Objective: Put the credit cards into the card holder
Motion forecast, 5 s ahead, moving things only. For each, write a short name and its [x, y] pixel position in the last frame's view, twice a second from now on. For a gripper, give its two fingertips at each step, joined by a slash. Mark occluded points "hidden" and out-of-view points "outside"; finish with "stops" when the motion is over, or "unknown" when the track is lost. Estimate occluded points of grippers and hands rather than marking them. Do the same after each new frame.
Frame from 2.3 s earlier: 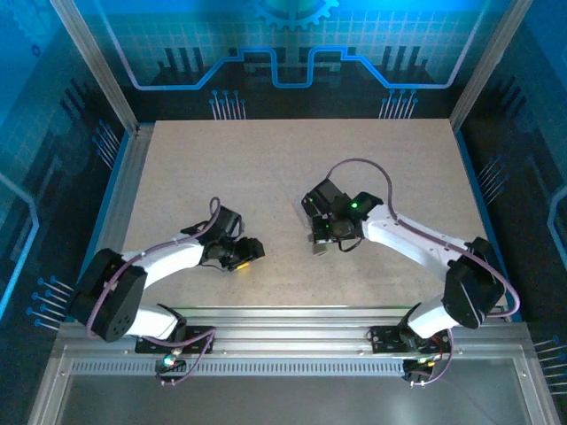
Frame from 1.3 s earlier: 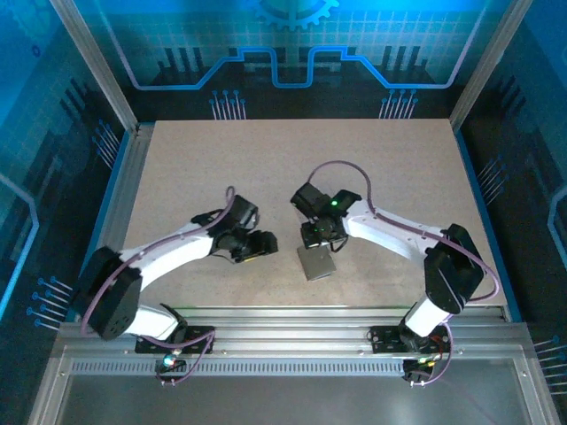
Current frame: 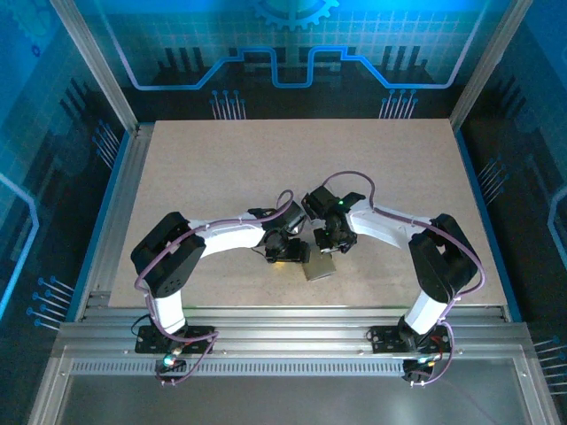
robot's right gripper: [328, 249]/[332, 248] [325, 247]/[325, 247] [320, 248]/[321, 248] [317, 251]/[317, 251] [314, 252]/[315, 252] [315, 252]/[315, 252] [316, 252]/[316, 252] [316, 259]/[317, 259] stops

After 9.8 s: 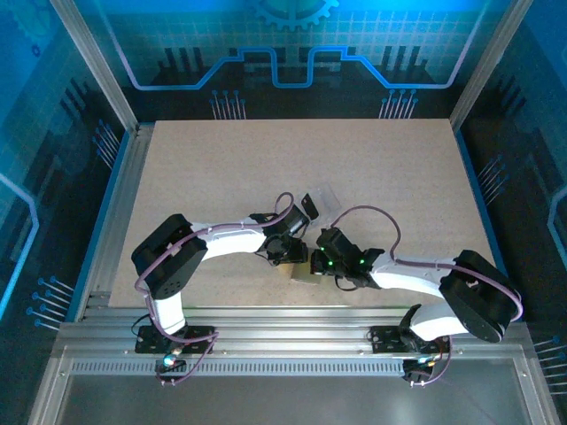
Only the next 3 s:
robot's left gripper: [290, 262]/[302, 262] [290, 262]/[302, 262] [281, 257]/[298, 253] [204, 212]/[234, 203] [160, 205]/[190, 195] [176, 201]/[206, 197] [179, 198]/[209, 195]
robot's right gripper: [314, 261]/[315, 261] [313, 261]/[314, 261] [309, 261]/[323, 261] [342, 210]/[373, 215] [384, 210]/[417, 213] [377, 202]/[408, 203] [369, 200]/[399, 197]

